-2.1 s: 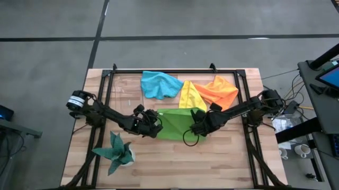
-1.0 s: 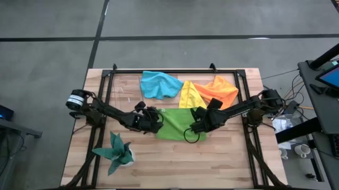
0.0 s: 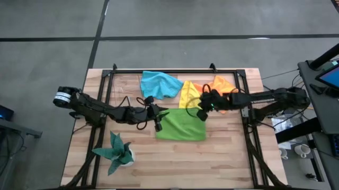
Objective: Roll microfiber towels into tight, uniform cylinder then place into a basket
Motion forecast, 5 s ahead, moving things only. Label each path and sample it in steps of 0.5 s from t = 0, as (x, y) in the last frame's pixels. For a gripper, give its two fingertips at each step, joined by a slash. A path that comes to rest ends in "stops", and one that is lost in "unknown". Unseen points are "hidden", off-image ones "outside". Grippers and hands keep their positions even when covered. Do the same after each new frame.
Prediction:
yellow microfiber towel: (192, 99) (192, 99) (192, 99) (195, 100) (203, 101) (210, 100) (211, 99) (209, 94) (210, 91) stops
orange microfiber towel: (218, 93) (218, 93) (218, 93) (220, 93) (225, 93) (231, 92) (231, 92) (231, 90) (231, 88) stops
robot's left gripper: (169, 110)/(169, 112) (177, 120)/(177, 120) (184, 124)/(184, 124) (180, 125)/(180, 125) (179, 127)/(179, 127) (177, 127)/(177, 127) (177, 127)/(177, 127) (177, 127)/(177, 127) (177, 127)/(177, 127) (181, 118)/(181, 118) (171, 114)/(171, 114)
robot's right gripper: (198, 105)/(198, 104) (191, 103)/(191, 103) (188, 104)/(188, 104) (194, 100)/(194, 100) (206, 99)/(206, 99) (218, 91)/(218, 91) (212, 107)/(212, 107) (211, 106)/(211, 106) (213, 90)/(213, 90) (202, 98)/(203, 98) (198, 112)/(200, 108)

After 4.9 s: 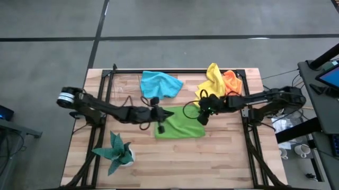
robot's left gripper: (174, 113)/(174, 113) (167, 113)/(167, 113) stops
robot's right gripper: (198, 112)/(200, 109) (196, 113)/(199, 110) (195, 113)/(198, 111) (197, 110)/(198, 109) (198, 104)/(198, 104) (202, 102)/(202, 102) (200, 104)/(201, 103) (197, 104)/(200, 99) (198, 125)/(199, 124) (198, 125)/(198, 125) (199, 130)/(199, 130)

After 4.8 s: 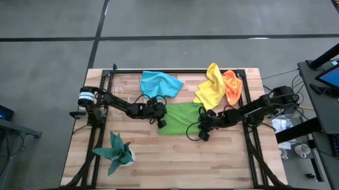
robot's left gripper: (166, 112)/(166, 112) (165, 111)/(165, 111) (170, 118)/(170, 118) (168, 128)/(168, 128) (165, 130)/(165, 130) (165, 130)/(165, 130) (166, 129)/(166, 129) (164, 134)/(164, 134) (161, 134)/(161, 137) (161, 134)/(159, 140) (159, 135)/(158, 140)
robot's right gripper: (198, 128)/(198, 127) (199, 131)/(199, 131) (198, 118)/(198, 118) (199, 114)/(199, 114) (211, 108)/(211, 108) (206, 103)/(206, 103) (200, 96)/(200, 96) (198, 123)/(198, 123) (198, 130)/(198, 126) (199, 132)/(199, 127) (200, 132)/(200, 127)

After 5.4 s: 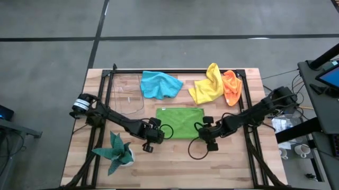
green microfiber towel: (181, 123) (182, 124) (183, 131) (183, 132) (183, 130) (183, 129) stops
robot's left gripper: (158, 137)/(158, 137) (158, 137)/(158, 137) (157, 144)/(157, 144) (160, 140)/(160, 140) (160, 129)/(160, 129) (160, 125)/(160, 125) (160, 124)/(160, 124) (160, 122)/(160, 122) (160, 121)/(160, 123) (162, 115)/(163, 121) (171, 124)/(171, 131)
robot's right gripper: (203, 139)/(202, 134) (205, 142)/(204, 138) (205, 146)/(205, 146) (206, 141)/(206, 141) (203, 129)/(203, 129) (206, 126)/(206, 126) (206, 125)/(206, 125) (207, 125)/(207, 125) (206, 125)/(207, 124) (208, 120)/(211, 114) (211, 124)/(216, 119)

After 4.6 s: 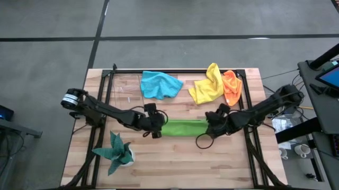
green microfiber towel: (184, 128) (184, 128) (184, 128) (184, 128) (193, 126) (202, 123) (200, 123) (199, 123) (196, 123) (192, 122) (191, 122)
robot's left gripper: (163, 115)/(165, 122) (170, 122)/(170, 129) (170, 120)/(170, 127) (170, 120)/(170, 127) (170, 120)/(170, 127) (170, 119)/(171, 126) (185, 127)/(185, 127) (201, 122)/(201, 122) (206, 123)/(206, 123) (203, 121)/(203, 121) (202, 119)/(202, 119)
robot's right gripper: (208, 120)/(212, 114) (211, 125)/(216, 121) (208, 130)/(213, 128) (203, 129)/(208, 128) (206, 128)/(207, 127) (224, 120)/(224, 120) (221, 120)/(221, 120) (219, 120)/(219, 120) (214, 120)/(214, 120) (211, 119)/(211, 119) (207, 119)/(207, 119)

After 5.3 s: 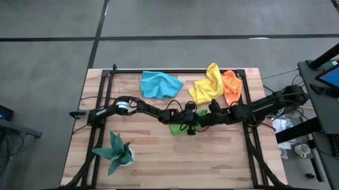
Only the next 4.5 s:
robot's left gripper: (201, 119)/(201, 119) (201, 119)/(201, 119) (201, 119)/(201, 119) (200, 119)/(200, 119) (198, 119)/(198, 119) (193, 115)/(193, 115) (191, 115)/(191, 115) (190, 114)/(190, 114) (198, 116)/(198, 116) (204, 118)/(204, 118)
robot's right gripper: (204, 117)/(204, 117) (202, 119)/(202, 119) (199, 121)/(203, 119) (197, 122)/(201, 119) (197, 123)/(200, 119) (197, 124)/(200, 120) (194, 126)/(196, 122) (191, 125)/(192, 120) (202, 116)/(202, 115) (209, 111)/(209, 111)

